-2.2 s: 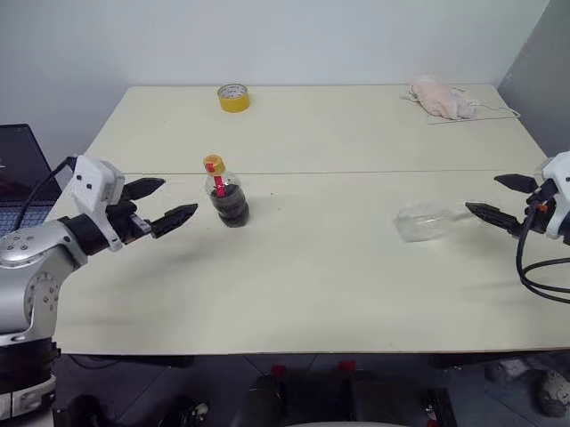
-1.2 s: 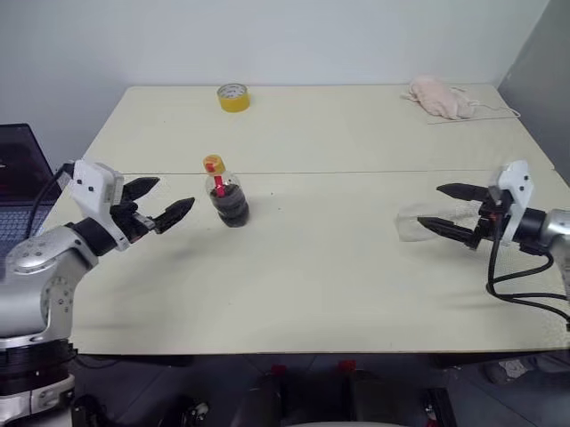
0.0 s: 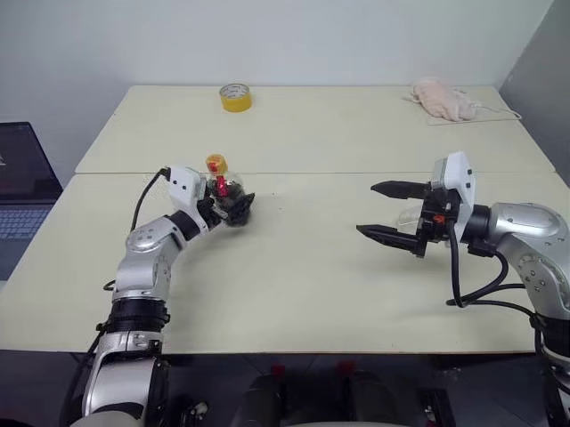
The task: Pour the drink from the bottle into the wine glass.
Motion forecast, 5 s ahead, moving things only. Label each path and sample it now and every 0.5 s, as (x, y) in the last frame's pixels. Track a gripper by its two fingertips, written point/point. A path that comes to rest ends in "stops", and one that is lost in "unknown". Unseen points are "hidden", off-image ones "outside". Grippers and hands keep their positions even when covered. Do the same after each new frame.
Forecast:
plastic bottle of dark drink: (226, 195) (231, 198) (239, 202) (253, 210) (263, 213) (267, 213) (269, 213) stops
yellow bottle cap: (214, 164) (218, 169) (224, 174) (242, 181) (253, 184) (258, 186) (260, 187) (262, 189) stops
left gripper: (224, 180)/(255, 193) (223, 184)/(252, 192) (229, 187)/(259, 195) (245, 196)/(273, 206) (255, 200)/(282, 212) (260, 200)/(286, 213) stops
right gripper: (370, 188)/(355, 227) (357, 173)/(338, 211) (323, 151)/(297, 187) (291, 149)/(263, 185) (268, 152)/(240, 188) (260, 160)/(237, 188) (253, 172)/(241, 189) (253, 171)/(244, 194) (254, 163)/(247, 198) (271, 161)/(265, 204) (282, 155)/(268, 194)

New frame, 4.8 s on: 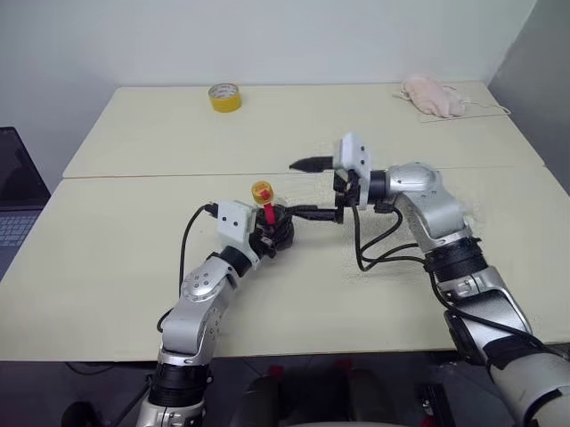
plastic bottle of dark drink: (272, 218) (269, 217) (269, 216) (268, 214) (285, 221) (286, 223) (280, 222) (276, 220) (274, 219) (271, 217) (269, 216)
yellow bottle cap: (263, 191) (259, 191) (260, 188) (260, 185) (282, 195) (283, 200) (275, 197) (270, 195) (267, 194) (263, 191) (262, 189)
left gripper: (264, 204)/(291, 216) (262, 203)/(289, 213) (261, 202)/(288, 213) (260, 201)/(287, 213) (277, 207)/(303, 219) (278, 209)/(304, 220) (272, 207)/(299, 219) (268, 206)/(295, 218) (265, 204)/(293, 216) (262, 202)/(289, 214) (261, 202)/(288, 214)
right gripper: (289, 166)/(284, 209) (273, 138)/(245, 173) (265, 155)/(245, 179) (256, 172)/(245, 186) (273, 183)/(271, 203) (271, 190)/(276, 210) (273, 186)/(283, 222) (279, 171)/(286, 217) (298, 127)/(281, 173) (277, 141)/(246, 173) (269, 149)/(240, 182)

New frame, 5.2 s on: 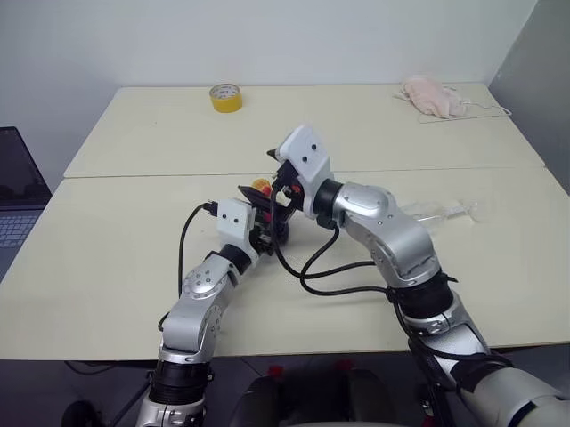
right gripper: (266, 152)/(238, 186) (260, 164)/(233, 195) (253, 155)/(229, 183) (259, 154)/(233, 183) (274, 156)/(245, 187) (280, 155)/(252, 186) (266, 148)/(237, 181) (248, 144)/(217, 176) (250, 147)/(221, 176) (247, 151)/(220, 181) (255, 152)/(229, 182)

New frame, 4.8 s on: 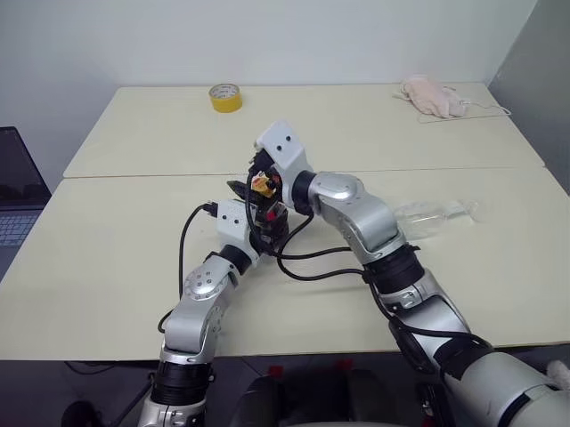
plastic bottle of dark drink: (269, 214) (270, 214) (270, 214) (271, 214) (271, 214) (271, 214) (271, 214) (271, 215) (272, 215) (273, 215) (248, 206)
yellow bottle cap: (261, 185) (264, 187) (264, 187) (265, 187) (265, 187) (265, 186) (266, 187) hidden hidden (215, 168) (197, 168)
left gripper: (261, 202)/(287, 213) (262, 202)/(289, 213) (263, 202)/(289, 213) (263, 202)/(289, 213) (263, 202)/(289, 213) (264, 202)/(289, 213) (264, 202)/(289, 213) (264, 202)/(290, 213) (264, 202)/(290, 213) (265, 202)/(290, 213) (235, 191)/(265, 197)
right gripper: (252, 152)/(226, 182) (260, 152)/(232, 181) (270, 158)/(242, 189) (276, 163)/(248, 193) (273, 164)/(245, 194) (267, 157)/(239, 184) (259, 152)/(231, 180) (272, 153)/(244, 183) (285, 156)/(258, 187) (284, 152)/(258, 187) (320, 127)/(291, 156)

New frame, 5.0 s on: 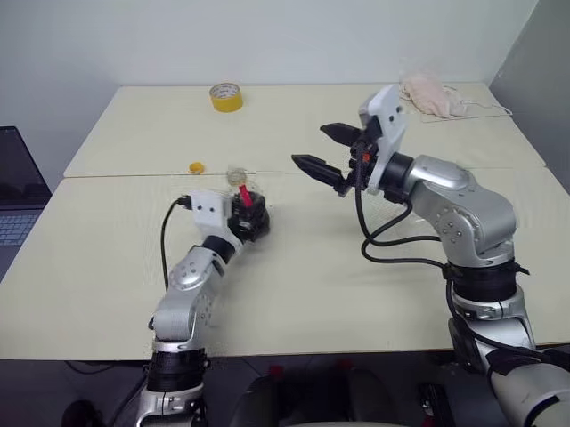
plastic bottle of dark drink: (248, 206) (215, 200) (206, 201) (205, 200) (205, 200) (206, 200) (208, 200) (201, 194) (204, 174) stops
left gripper: (235, 191)/(265, 197) (199, 187)/(231, 191) (191, 189)/(225, 193) (183, 186)/(224, 187) (182, 184)/(225, 186) (185, 184)/(227, 187) (191, 186)/(226, 188) (186, 181)/(219, 181) (188, 160)/(220, 161) (184, 161)/(223, 162) (182, 165)/(222, 165)
right gripper: (320, 127)/(291, 156) (347, 149)/(323, 181) (350, 148)/(326, 181) (363, 150)/(340, 183) (367, 153)/(344, 185) (367, 155)/(344, 188) (367, 157)/(345, 189) (366, 156)/(343, 189) (365, 161)/(343, 192) stops

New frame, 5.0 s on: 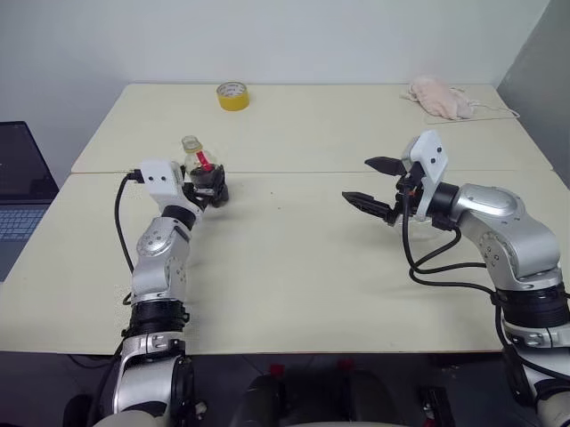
clear wine glass: (437, 220) (437, 220) (437, 220) (436, 217) (429, 205) (414, 190) (371, 186) (338, 185) (347, 189) (355, 194) (362, 197)
left gripper: (182, 165)/(222, 165) (184, 130)/(228, 139) (235, 154)/(272, 176) (309, 229)/(332, 259) (307, 220)/(332, 248) (301, 216)/(327, 242) (298, 217)/(325, 243) stops
right gripper: (364, 162)/(341, 193) (376, 163)/(353, 195) (417, 176)/(399, 206) (463, 200)/(452, 222) (450, 199)/(447, 214) (433, 192)/(430, 204) (383, 197)/(373, 203) (344, 203)/(329, 205) (349, 209)/(331, 214) (354, 214)/(334, 224) (359, 218)/(333, 234)

